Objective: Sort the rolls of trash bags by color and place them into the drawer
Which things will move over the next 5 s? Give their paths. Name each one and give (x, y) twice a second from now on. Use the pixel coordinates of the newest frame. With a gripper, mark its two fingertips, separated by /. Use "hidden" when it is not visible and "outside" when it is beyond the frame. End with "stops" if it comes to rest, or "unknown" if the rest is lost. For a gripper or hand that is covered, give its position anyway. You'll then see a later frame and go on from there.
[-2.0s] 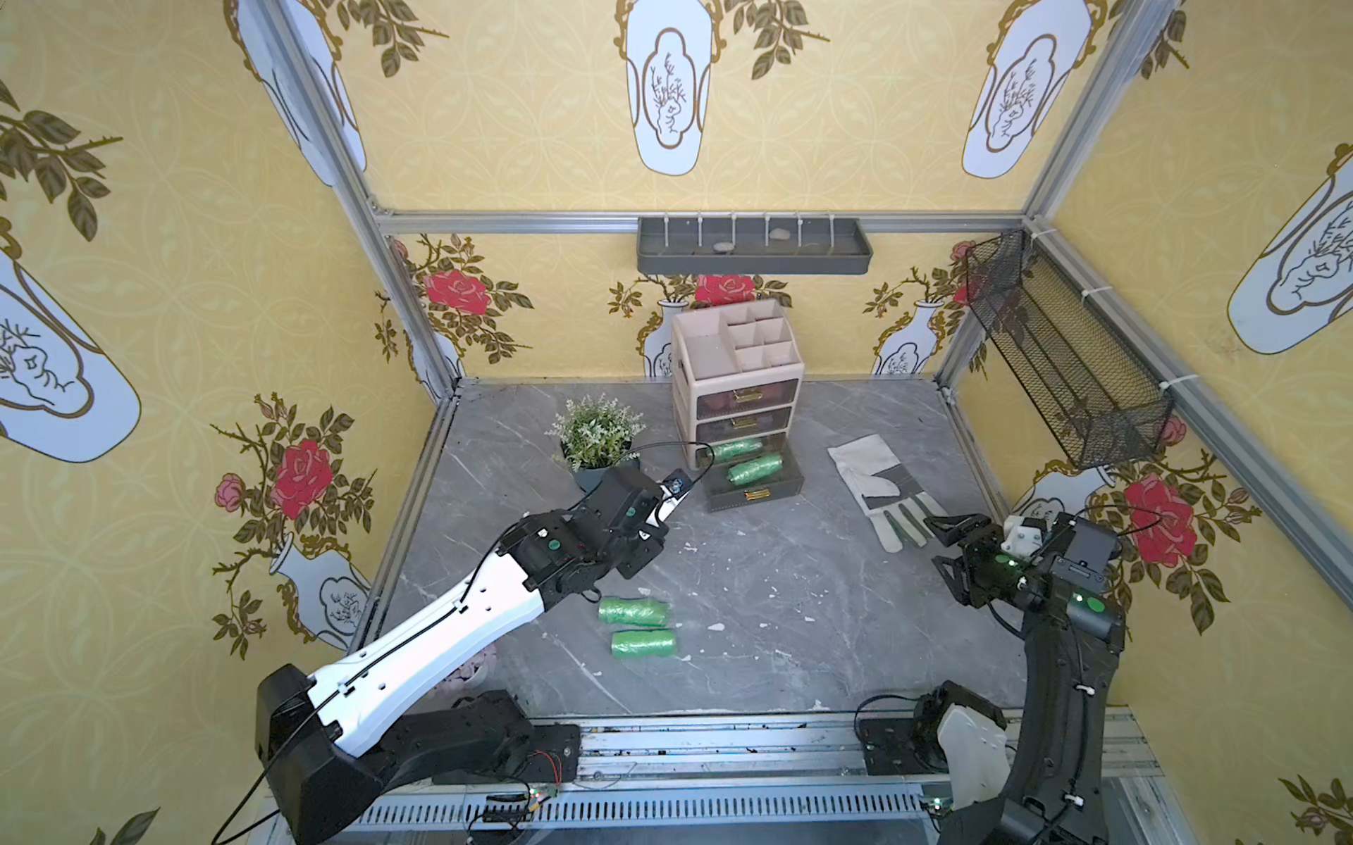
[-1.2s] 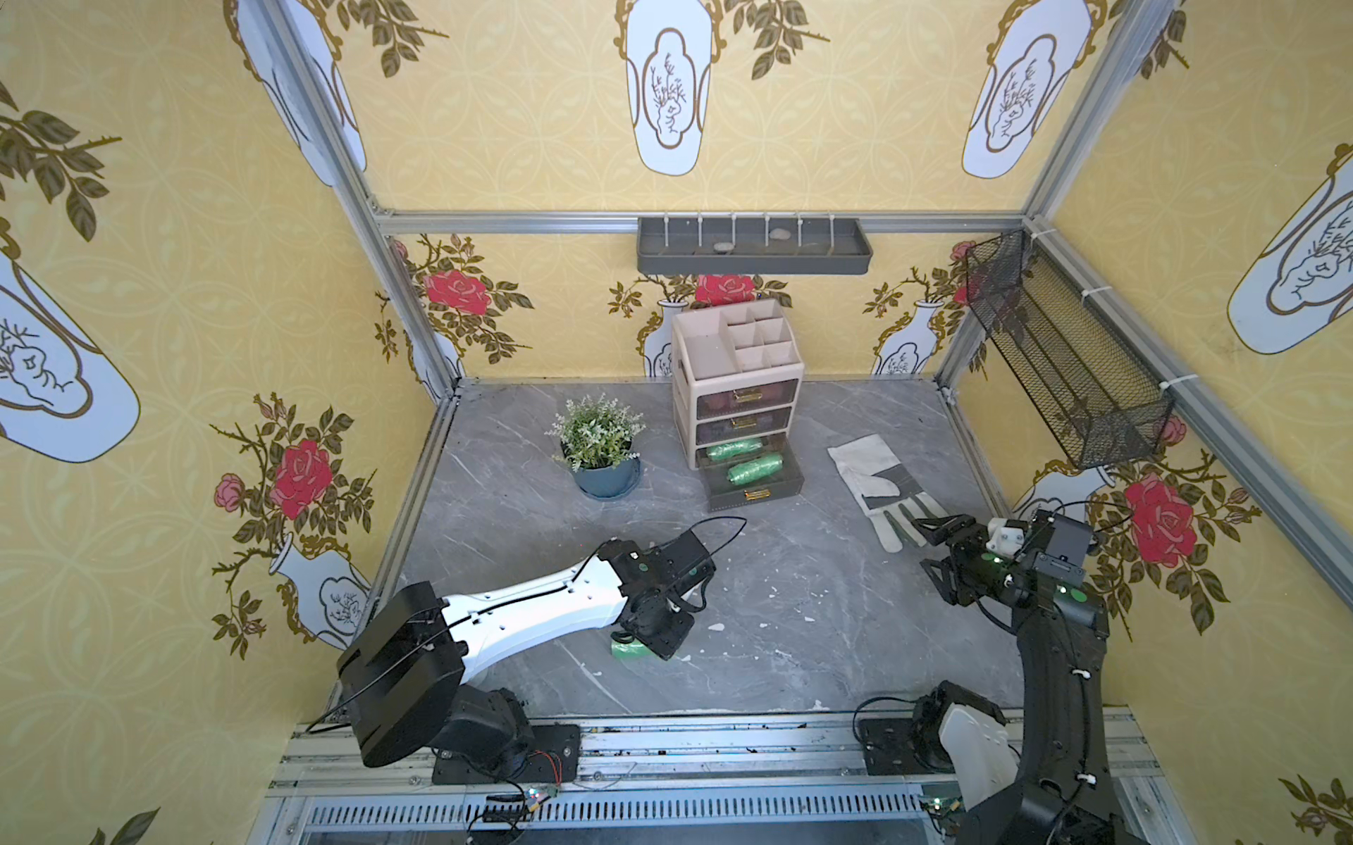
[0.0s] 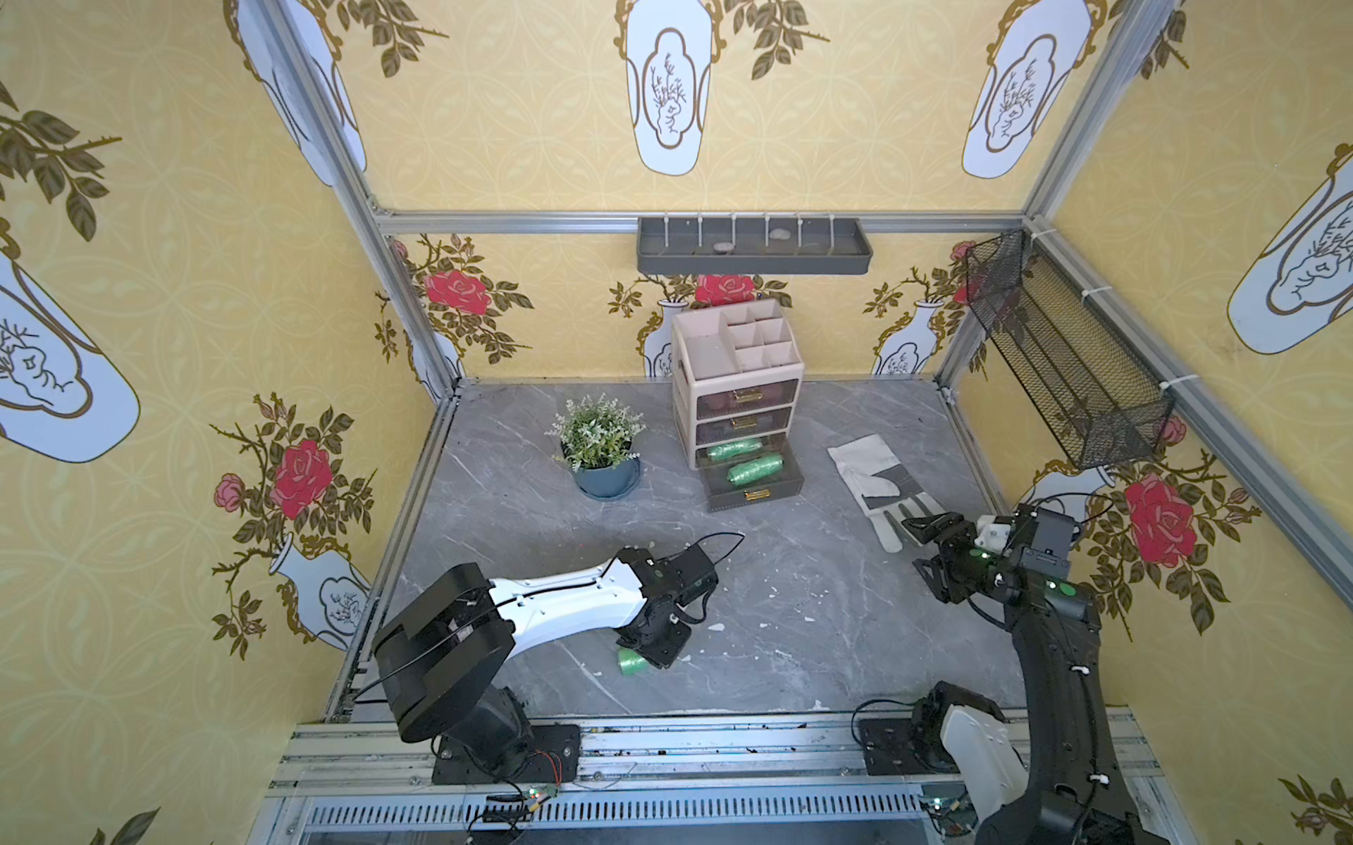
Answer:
green trash bag roll: (647, 655) hidden hidden hidden hidden (765, 475) stops
robot's left gripper: (650, 649)/(665, 660) (690, 612)/(695, 616) (760, 474)/(763, 479) (773, 446)/(775, 451) (772, 461)/(774, 466) (776, 468)/(778, 472) (769, 460)/(778, 478) (771, 446)/(782, 468) (764, 409)/(778, 433) (618, 443)/(649, 459) (502, 499)/(543, 498)
robot's right gripper: (904, 522)/(913, 559) (905, 520)/(914, 558) (911, 516)/(922, 553) (905, 528)/(915, 565) (903, 528)/(913, 565) (903, 529)/(914, 566) (904, 529)/(915, 566) (905, 528)/(915, 565) (916, 510)/(926, 547) (840, 487)/(866, 504) (652, 574)/(681, 551)

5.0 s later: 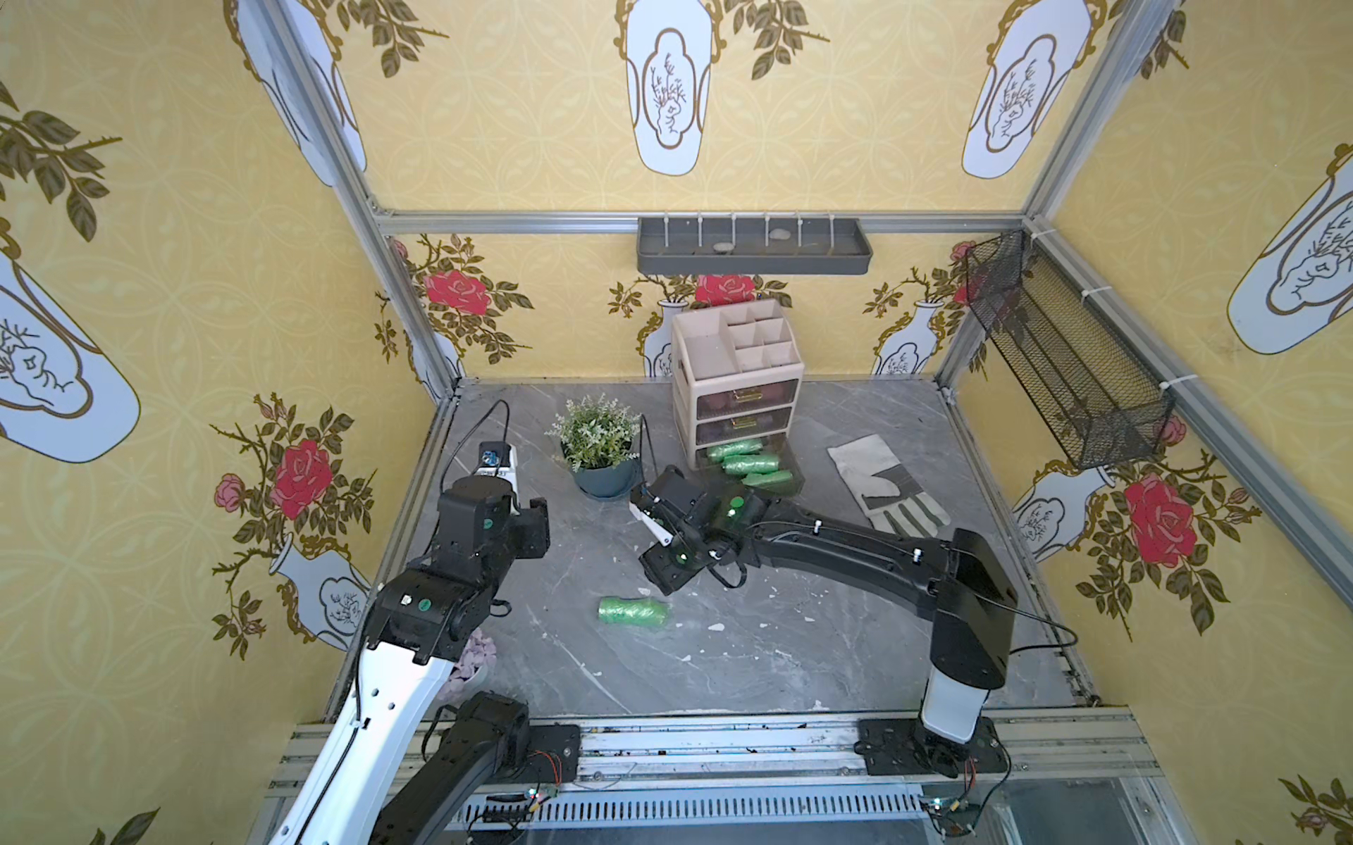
green trash bag roll: (632, 611) (632, 611) (633, 611) (643, 597) (688, 530) (734, 463) (726, 464) hidden hidden hidden hidden
robot's right gripper: (649, 575)/(678, 552) (633, 607)/(655, 582) (638, 624)/(655, 603) (644, 619)/(651, 610) (691, 532)/(698, 526) (755, 488)/(762, 484) (753, 479)/(759, 474) (738, 471)/(744, 467) (731, 476)/(737, 472) (720, 485)/(736, 475) (719, 485)/(738, 476)

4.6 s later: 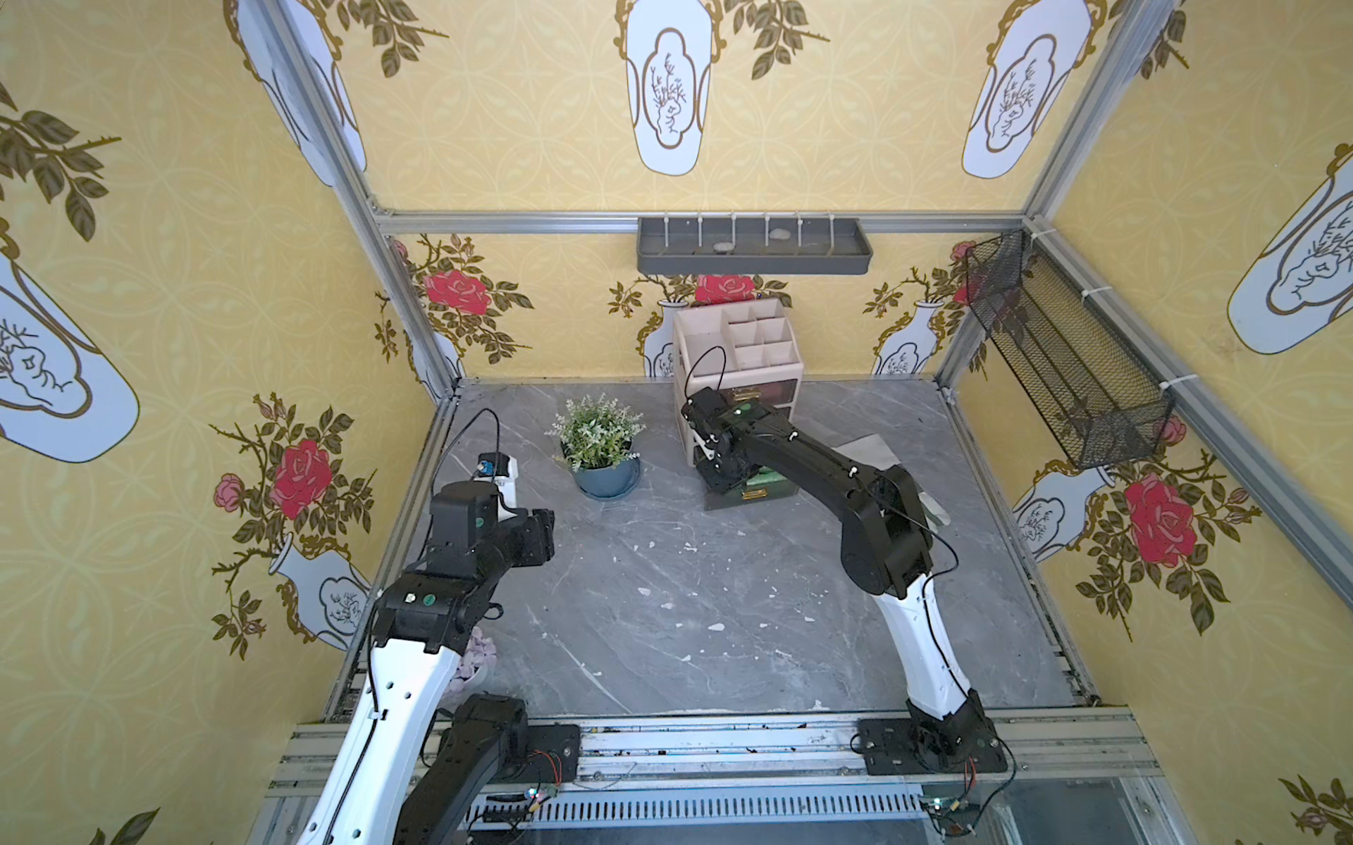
robot's left gripper: (511, 518)/(552, 515) (511, 518)/(552, 515) (511, 516)/(551, 514) (504, 505)/(545, 501) (608, 398)/(638, 400) (672, 348)/(688, 347) (681, 363)/(697, 360) stops
robot's right gripper: (720, 485)/(736, 475) (720, 486)/(739, 477) (722, 480)/(743, 475) (723, 473)/(755, 469) (795, 473)/(826, 481) (817, 489)/(846, 501) (813, 505)/(840, 519) (813, 514)/(837, 530) (799, 523)/(813, 539) (772, 517)/(782, 532) (759, 500)/(766, 515)

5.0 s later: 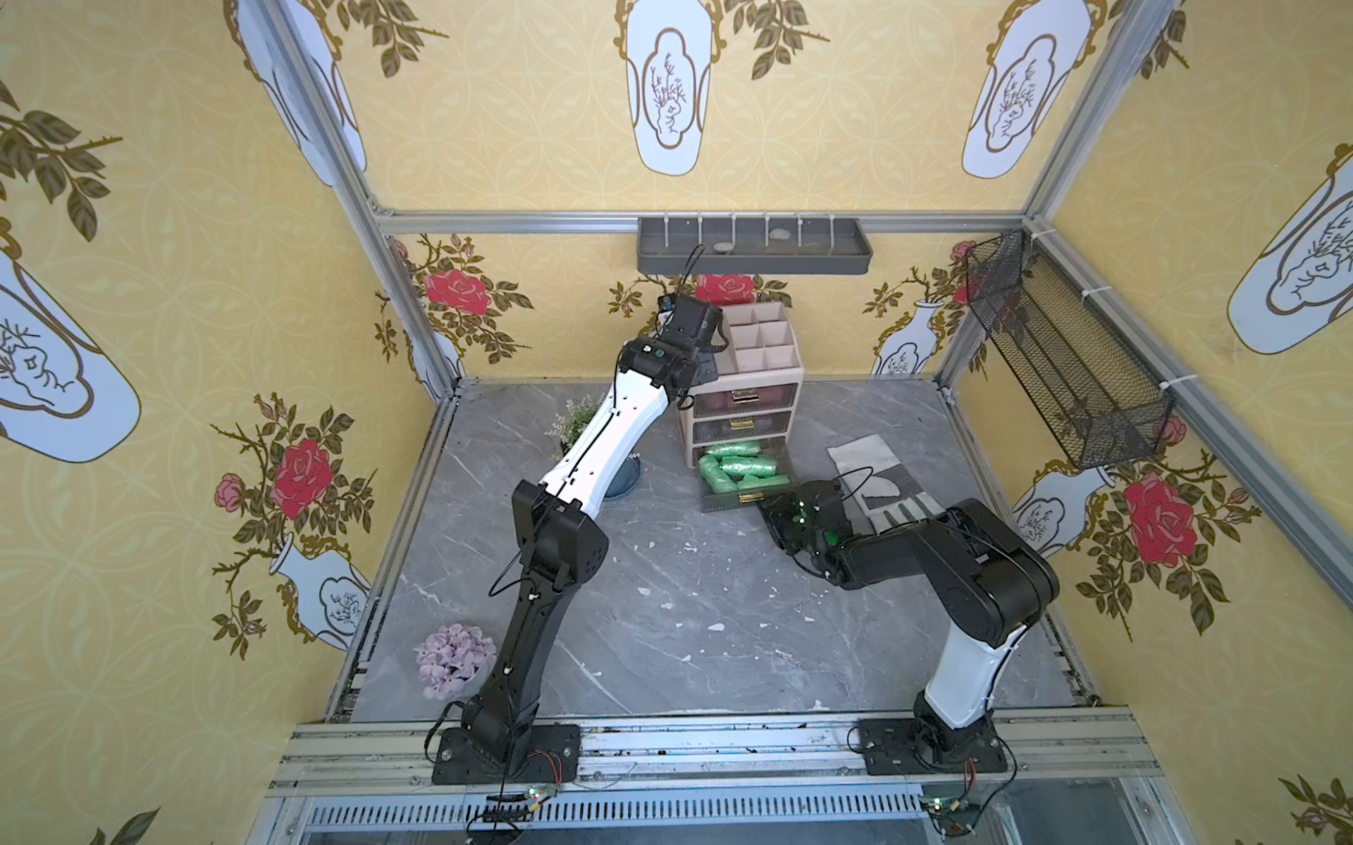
green trash bag roll: (763, 482) (761, 468) (760, 453) hidden hidden hidden hidden hidden hidden hidden hidden
translucent gray drawer: (744, 475) (742, 460) (741, 445) (740, 438) stops
robot's left gripper: (686, 368)/(690, 367) (687, 368)/(692, 367) (690, 368)/(695, 367) (690, 371)/(695, 369) (692, 371)/(702, 368) (684, 376)/(700, 372) (675, 363)/(698, 358) (574, 421)/(618, 419) (488, 505)/(535, 494) (452, 532)/(502, 513) (469, 508)/(524, 495)
robot's right gripper: (759, 500)/(766, 515) (760, 477)/(766, 492) (750, 462)/(756, 477) (746, 450)/(752, 465) (749, 451)/(757, 472) (768, 441)/(780, 463) (797, 441)/(813, 465) (871, 459)/(905, 482) (913, 525)/(959, 548) (913, 511)/(963, 532) (906, 510)/(956, 529)

